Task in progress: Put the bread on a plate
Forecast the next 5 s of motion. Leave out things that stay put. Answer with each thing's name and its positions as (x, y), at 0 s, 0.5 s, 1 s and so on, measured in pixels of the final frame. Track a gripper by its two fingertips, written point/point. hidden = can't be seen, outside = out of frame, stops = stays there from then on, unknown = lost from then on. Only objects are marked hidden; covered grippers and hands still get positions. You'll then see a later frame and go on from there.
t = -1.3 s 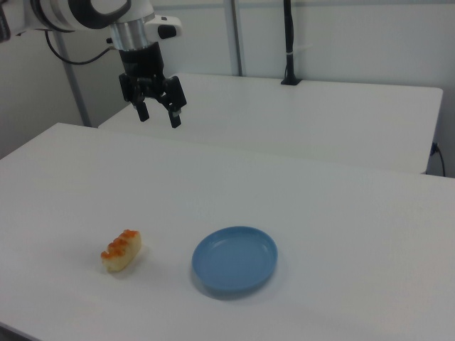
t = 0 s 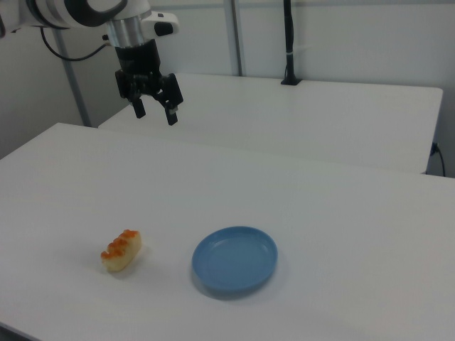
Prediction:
gripper: (174, 124)/(145, 118) (174, 124)/(145, 118) (174, 124)/(145, 118) (174, 124)/(145, 118) (174, 124)/(145, 118) (168, 132)/(139, 125) (134, 165)/(104, 159) (114, 206)/(84, 201) (121, 222)/(91, 218) (131, 242)/(103, 238) (137, 248)/(111, 244)

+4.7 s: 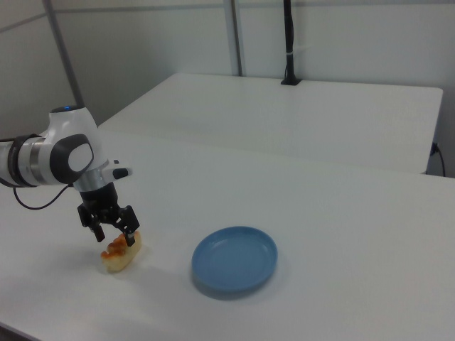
toasted bread roll: (122, 251) (126, 239) (130, 227) (151, 205) (191, 173) (209, 199) (228, 224) (231, 238) (231, 243) (232, 245) (232, 247)
gripper: (132, 245)/(105, 241) (137, 252)/(115, 250) (134, 246)/(122, 244) (161, 200)/(150, 197) (200, 177)/(190, 171) (220, 203)/(210, 197) (238, 228)/(227, 222) (241, 246)/(230, 239) (246, 245)/(223, 232) (243, 199)/(220, 189) (196, 126)/(168, 118)

